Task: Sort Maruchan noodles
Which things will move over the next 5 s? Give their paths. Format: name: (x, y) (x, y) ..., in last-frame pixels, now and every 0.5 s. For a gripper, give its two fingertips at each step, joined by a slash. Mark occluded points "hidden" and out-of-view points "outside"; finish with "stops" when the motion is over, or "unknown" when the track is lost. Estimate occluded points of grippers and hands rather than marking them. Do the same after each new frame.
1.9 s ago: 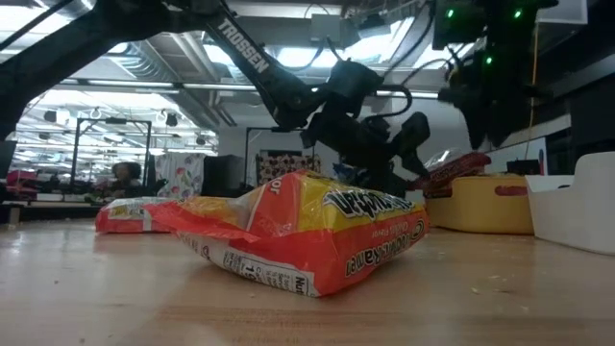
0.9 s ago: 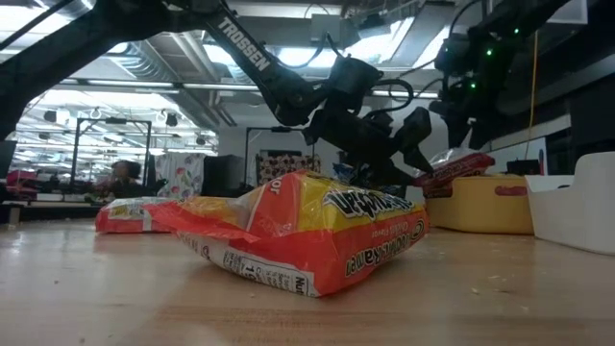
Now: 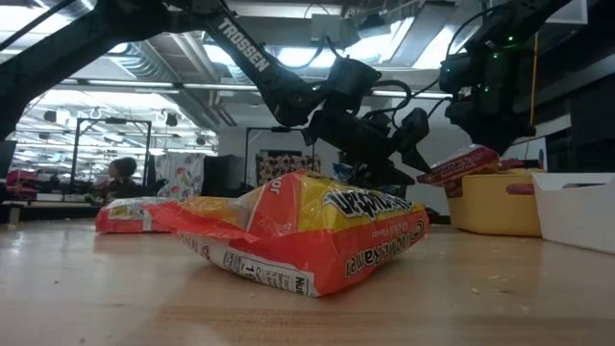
dark red Maruchan ramen packet: (459, 166) (465, 170) (444, 187) (423, 205) (423, 205) (423, 205) (424, 204) (425, 203) (426, 151) (473, 142) (499, 155)
robot's left gripper: (414, 179)/(428, 169) (411, 178)/(425, 168) (418, 168)/(432, 156) (375, 179)/(388, 176) (342, 187)/(352, 188) (337, 189)/(346, 191) (313, 196)/(319, 200) (294, 198)/(299, 202) (291, 197)/(294, 202) (299, 194)/(303, 200) (306, 193)/(311, 199)
robot's right gripper: (483, 161)/(491, 163) (504, 149)/(505, 150) (481, 114)/(483, 116) (445, 123)/(450, 126) (438, 179)/(421, 163) (427, 202)/(411, 183) (428, 207)/(417, 194) (423, 193)/(423, 193) (427, 116)/(427, 115) (475, 86)/(475, 86) (513, 131)/(513, 131)

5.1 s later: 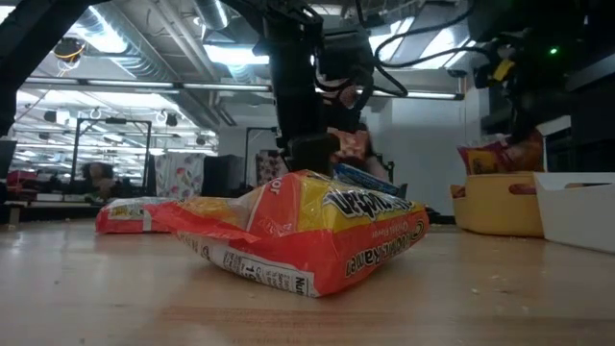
orange and yellow Maruchan ramen packet: (144, 215) (144, 215) (144, 215) (144, 215) (144, 215) (144, 215) (173, 215) (197, 215) hidden hidden hidden
dark red Maruchan ramen packet: (503, 159) (512, 158) (521, 158) stops
robot's left gripper: (306, 194)/(311, 199) (307, 193)/(312, 199) (305, 191)/(310, 197) (298, 139)/(303, 141) (205, 79)/(201, 72) (141, 170)/(143, 178) (140, 205)/(148, 211) (194, 230)/(206, 226) (208, 237)/(220, 231) (214, 235)/(226, 229) (221, 231)/(234, 224)
robot's right gripper: (516, 132)/(516, 132) (537, 139)/(535, 138) (540, 138)/(529, 130) (536, 120)/(519, 113) (468, 73)/(452, 86) (444, 95)/(428, 105) (434, 91)/(418, 104) (377, 98)/(367, 107) (352, 175)/(345, 171) (340, 209)/(332, 202) (334, 223)/(329, 217)

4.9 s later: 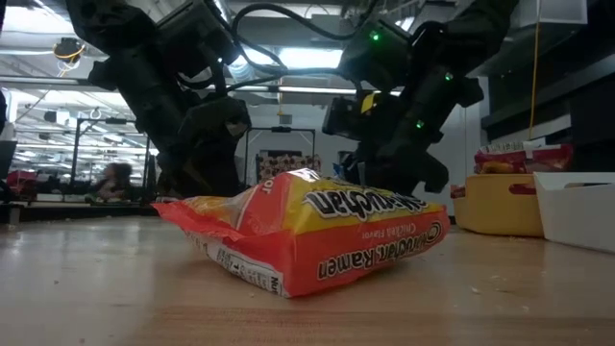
orange and yellow Maruchan ramen packet: hidden hidden (336, 177) (432, 128) (548, 125) (597, 161) hidden hidden hidden hidden hidden
robot's left gripper: (220, 232)/(233, 225) (223, 228)/(236, 219) (242, 158)/(253, 135) (249, 120)/(259, 96) (249, 122)/(260, 99) (249, 122)/(260, 100) (250, 123)/(261, 101) (250, 123)/(262, 102) (250, 123)/(262, 102) (249, 121)/(260, 98) (173, 126)/(162, 80)
robot's right gripper: (339, 225)/(332, 218) (332, 219)/(331, 219) (359, 158)/(359, 158) (460, 98)/(460, 98) (584, 85)/(584, 85) outside outside outside outside outside (599, 8)/(541, 53)

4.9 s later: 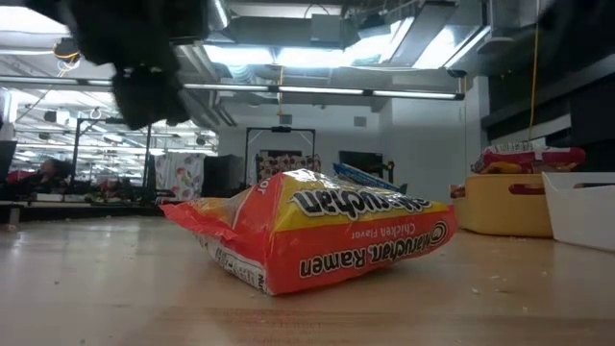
orange and yellow Maruchan ramen packet: (307, 232) (307, 232) (313, 230) (317, 225) (320, 218) (348, 200) (450, 191) (509, 223) (520, 231) (523, 220) (536, 160)
robot's left gripper: (189, 115)/(180, 70) (156, 168)/(144, 122) (189, 243)/(190, 214) (215, 247)/(220, 217) (222, 245)/(228, 215) (250, 160)/(252, 102) (273, 120)/(276, 67) (283, 124)/(290, 79) (305, 148)/(317, 116) (298, 155)/(309, 124) (297, 156)/(309, 125)
robot's right gripper: outside/(570, 43) (504, 126)/(446, 151) (449, 225)/(408, 215) (405, 240)/(387, 231) (395, 234)/(395, 234) (412, 163)/(412, 163) (483, 73)/(483, 73) (558, 29)/(554, 33) (462, 112)/(432, 130) (456, 245)/(429, 233) (440, 235)/(439, 235)

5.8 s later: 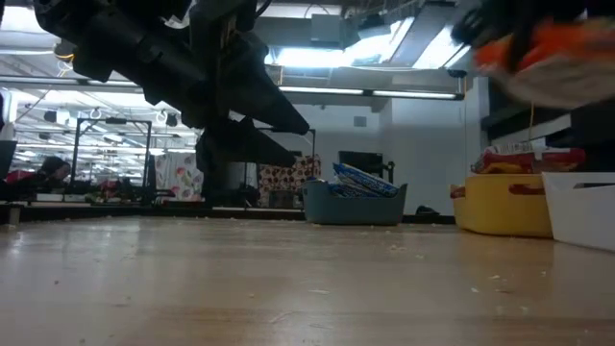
orange and yellow Maruchan ramen packet: (555, 63) hidden (610, 85) (608, 97) (605, 117) (603, 139) (603, 163) (603, 178) stops
robot's left gripper: (294, 161)/(305, 131) (293, 163)/(305, 137) (292, 163)/(306, 139) (292, 163)/(306, 139) (290, 166)/(304, 143) (290, 166)/(303, 144) (290, 166)/(303, 144) (290, 166)/(303, 144) (289, 166)/(303, 143) (306, 140)/(320, 109) outside
robot's right gripper: (499, 65)/(498, 66) outside outside outside outside outside outside outside outside outside outside

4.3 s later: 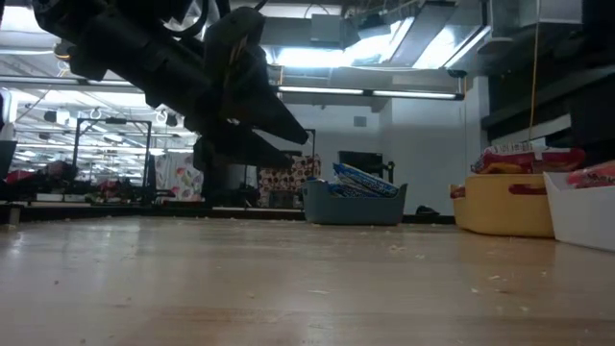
robot's left gripper: (290, 164)/(304, 141) (334, 24)/outside outside outside (170, 61)/(159, 32) (167, 66)/(155, 36) (168, 76)/(158, 48) (168, 78)/(158, 50) (168, 77)/(158, 51) (167, 93)/(157, 70) (167, 95)/(158, 75)
robot's right gripper: outside outside outside outside outside outside outside outside (548, 15)/(546, 15) (551, 33)/(550, 34) (502, 66)/(501, 67)

